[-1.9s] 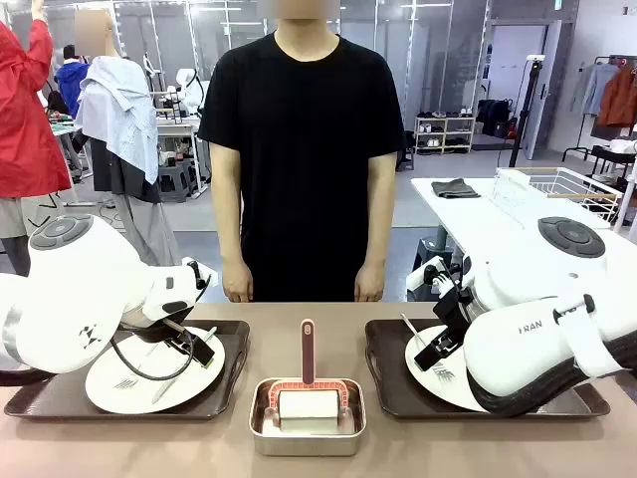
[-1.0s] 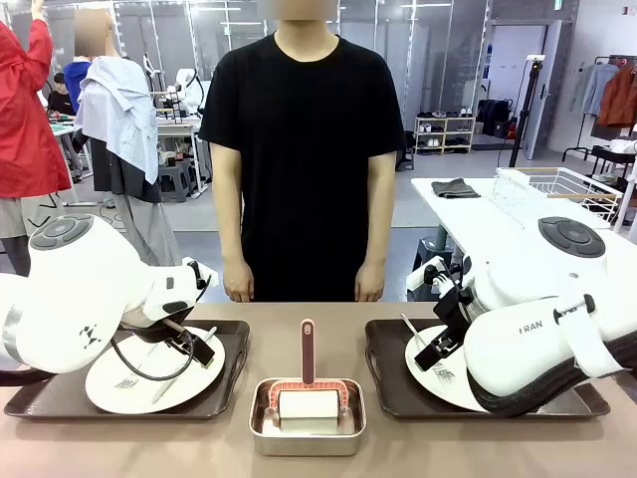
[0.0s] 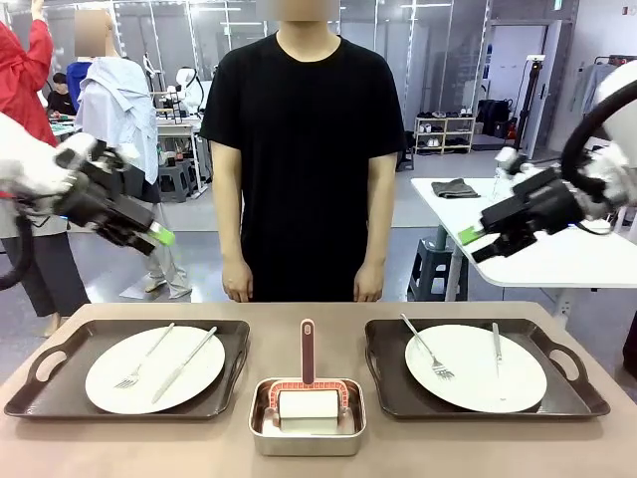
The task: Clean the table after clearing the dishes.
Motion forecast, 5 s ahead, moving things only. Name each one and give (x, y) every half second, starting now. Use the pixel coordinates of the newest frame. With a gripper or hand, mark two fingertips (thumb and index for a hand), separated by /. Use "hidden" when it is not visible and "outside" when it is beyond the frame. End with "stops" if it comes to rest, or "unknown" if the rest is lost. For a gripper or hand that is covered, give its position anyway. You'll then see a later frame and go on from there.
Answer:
dark brown tray: (486, 368) (486, 368) (486, 368) (486, 368) (486, 368) (486, 368) (486, 368) (480, 362) (461, 337) (450, 280) (445, 231)
white plate: (476, 367) (476, 367) (476, 367) (476, 367) (476, 367) (476, 367) (476, 367) (471, 362) (454, 333) (446, 276) (442, 228)
silver fork: (428, 348) (428, 348) (428, 348) (428, 348) (428, 348) (428, 348) (428, 348) (424, 343) (412, 323) (420, 276) (431, 235)
silver knife: (499, 361) (499, 361) (499, 361) (499, 361) (499, 361) (499, 361) (499, 361) (493, 356) (475, 328) (454, 271) (441, 222)
hand on the left: (251, 297)/(245, 305) (250, 297)/(244, 305) (249, 297)/(243, 305) (248, 298)/(242, 306) (268, 293)/(266, 303) (311, 299)/(312, 312) (363, 326)/(358, 339) (370, 336)/(360, 345) (360, 322)/(350, 329) (393, 282)/(386, 290) (426, 246)/(420, 256)
hand on the right: (355, 297)/(361, 305) (355, 297)/(361, 305) (355, 297)/(361, 305) (354, 297)/(360, 305) (366, 287)/(372, 298) (428, 285)/(436, 297) (520, 314)/(535, 320) (529, 331)/(546, 331) (501, 304)/(513, 300) (451, 254)/(460, 251) (412, 214)/(418, 212)
robot's left gripper: (165, 242)/(149, 251) (55, 231)/(50, 262) outside outside outside stops
robot's right gripper: (475, 259)/(462, 240) (582, 273)/(574, 240) outside outside stops

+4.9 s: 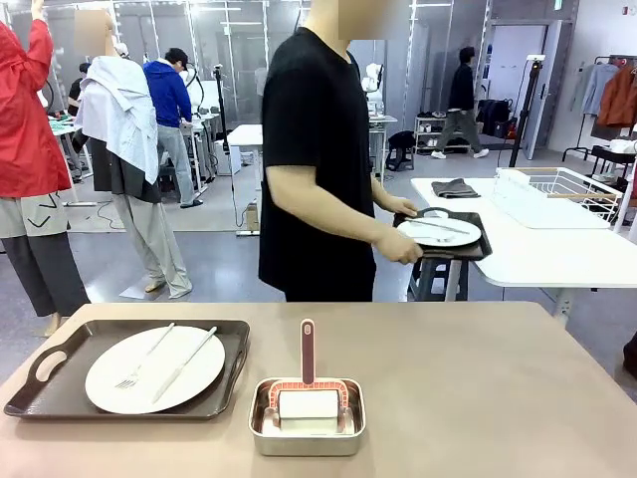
dark brown tray: (442, 234) (458, 220) (470, 211) (477, 210) stops
white plate: (439, 231) (454, 217) (466, 208) (472, 208) stops
silver fork: (427, 238) (446, 222) (459, 213) (465, 212) (468, 212) (467, 209) (464, 199) hidden hidden hidden hidden
silver knife: (438, 225) (452, 212) (463, 204) (469, 204) stops
hand on the left: (420, 250)/(414, 260) (447, 232)/(441, 242) (462, 216)/(457, 226) (463, 206)/(458, 216) (473, 202)/(467, 211) (471, 198)/(464, 207) (476, 184)/(468, 192) outside outside outside outside
robot's right gripper: outside outside (469, 248)/(455, 234) (395, 284)/(379, 290) (346, 282)/(336, 294) (320, 314)/(319, 333) (316, 320)/(318, 343) (316, 320)/(319, 343) (316, 320)/(319, 342) (302, 323)/(306, 345) (302, 333)/(307, 352)

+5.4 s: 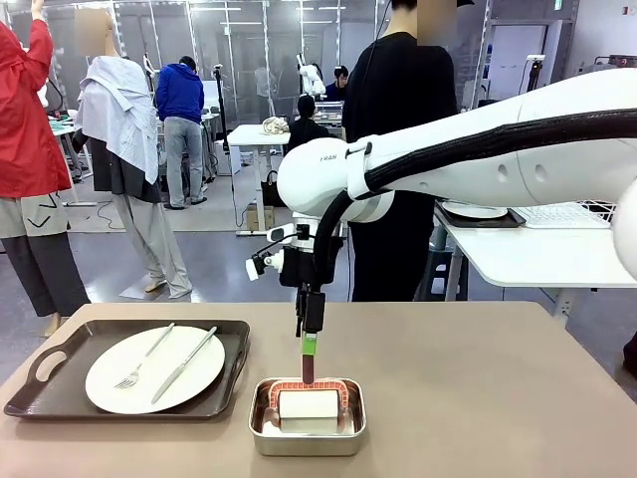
pink lint roller: (309, 384) (309, 384) (309, 384) (309, 384) (328, 378) (360, 367) (391, 357) (405, 352) (405, 353) (406, 361) (404, 361)
white plate: (475, 208) (475, 208) (475, 208) (475, 208) (475, 208) (475, 208) (475, 208) (475, 208) (475, 208) (474, 206) (470, 193)
silver fork: hidden hidden hidden hidden hidden hidden (468, 145) (488, 154) (515, 169) (515, 185) (515, 186)
silver knife: hidden hidden hidden hidden hidden hidden (470, 143) (489, 153) (516, 169) (517, 183) (517, 184)
hand on the left: outside outside outside outside outside outside (461, 149)/(458, 159) (487, 149)/(484, 159) (521, 152)/(518, 162) (512, 168)/(508, 178) (488, 170)/(483, 181)
robot's right gripper: (303, 338)/(307, 354) (304, 350)/(306, 361) (310, 352)/(310, 357) (308, 352)/(308, 355) (310, 346)/(310, 348) (352, 305)/(346, 307) (421, 335)/(413, 332) (438, 336)/(432, 331) (435, 337)/(429, 333) (441, 352)/(435, 346) (439, 350)/(434, 343)

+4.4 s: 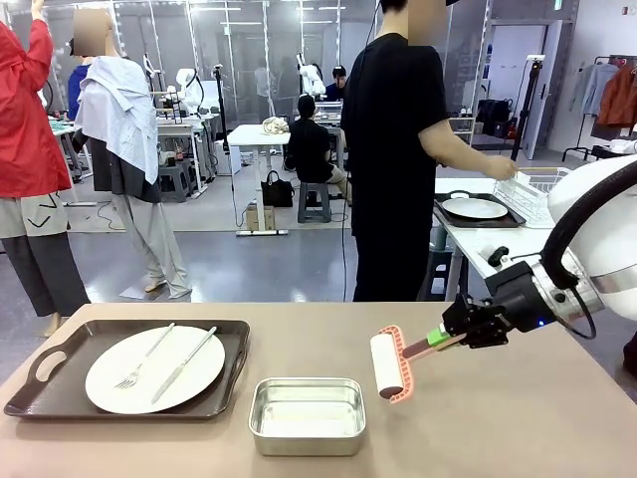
pink lint roller: (406, 361) (405, 361) (403, 361) (413, 364) (433, 367) (490, 370) (548, 371) (580, 367) (600, 359) (602, 348) (603, 348)
white plate: (475, 208) (471, 195) (467, 183) (466, 178) (469, 176) (476, 178) (475, 172) (510, 142) (542, 141) (566, 174) (571, 176)
dark grey cloth: hidden hidden (477, 172) (480, 170) (480, 167) (467, 165) (458, 171) (454, 173) (452, 174) hidden hidden
hand on the left: (517, 167)/(513, 177) (493, 170)/(488, 180) (469, 172)/(463, 183) (461, 171)/(454, 181) (460, 170)/(452, 180) (466, 173)/(457, 182) (470, 169)/(461, 178) (503, 148)/(495, 158) (540, 143)/(534, 153) (577, 158)/(576, 169) (575, 168)/(578, 178)
hand on the right: outside outside (466, 166)/(478, 167) (467, 165)/(478, 164) (466, 164)/(476, 161) (457, 161)/(467, 160) outside outside outside outside outside
robot's right gripper: (438, 347)/(431, 342) (441, 351)/(436, 345) (431, 347)/(426, 341) (433, 353)/(427, 346) (460, 355)/(454, 348) (521, 354)/(513, 348) (578, 350)/(567, 346) (618, 348)/(605, 345) (626, 323)/(613, 320) stops

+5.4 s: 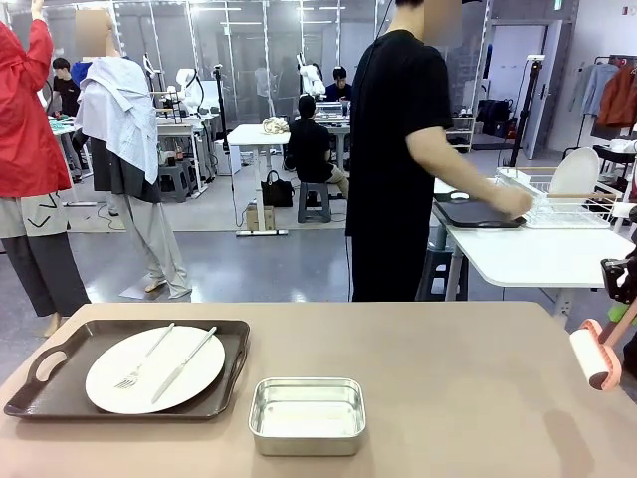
pink lint roller: (603, 348) (592, 336) (470, 289) (324, 333) (302, 338) (294, 349) (292, 367) (292, 383) (291, 376) (299, 377) (311, 382)
dark grey cloth: hidden (449, 163) hidden hidden hidden hidden hidden hidden hidden hidden (454, 187)
hand on the left: (530, 201)/(524, 213) (434, 238)/(424, 248) (427, 238)/(417, 247) (431, 230)/(423, 238) outside (420, 233)/(411, 242) (417, 234)/(406, 244) outside (253, 273)/(249, 281) (272, 276)/(269, 285) (293, 297)/(288, 305)
hand on the right: outside (438, 175)/(445, 179) (438, 177)/(442, 184) outside outside outside outside (400, 240)/(404, 246) (377, 265)/(379, 274) (388, 292)/(391, 300) (399, 298)/(405, 306)
robot's right gripper: (627, 319)/(613, 316) (624, 316)/(610, 314) (489, 254)/(480, 258) (337, 297)/(332, 306) (302, 307)/(300, 316) (298, 311)/(296, 320) (295, 334)/(293, 342) (294, 351)/(293, 359) (297, 345)/(297, 352) (303, 345)/(303, 352) (314, 349)/(314, 356)

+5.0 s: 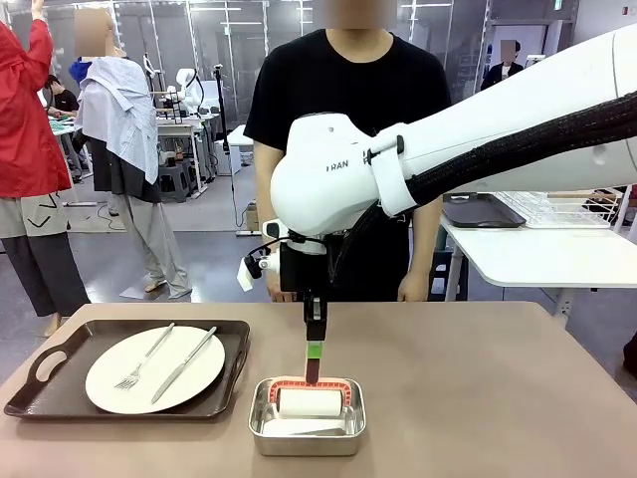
hand on the left: (293, 297)/(288, 305) (270, 298)/(266, 306) (248, 299)/(244, 307) (247, 298)/(242, 307) (253, 298)/(247, 307) (256, 298)/(250, 307) (255, 298)/(249, 307) (250, 298)/(245, 307) (247, 297)/(241, 306) (245, 297)/(239, 306) (239, 297)/(233, 305)
hand on the right: (399, 298)/(405, 306) (382, 298)/(388, 306) (365, 298)/(371, 306) (359, 298)/(365, 306) (363, 298)/(369, 306) (364, 298)/(370, 306) (362, 298)/(368, 306) (359, 298)/(365, 306) (356, 297)/(362, 305) stops
robot's right gripper: (314, 349)/(314, 356) (313, 357)/(313, 364) (311, 349)/(310, 363) (307, 326)/(305, 351) (309, 319)/(306, 347) (309, 318)/(306, 346) (309, 318)/(306, 346) (309, 318)/(306, 346) (377, 267)/(361, 273) (527, 296)/(515, 268) outside

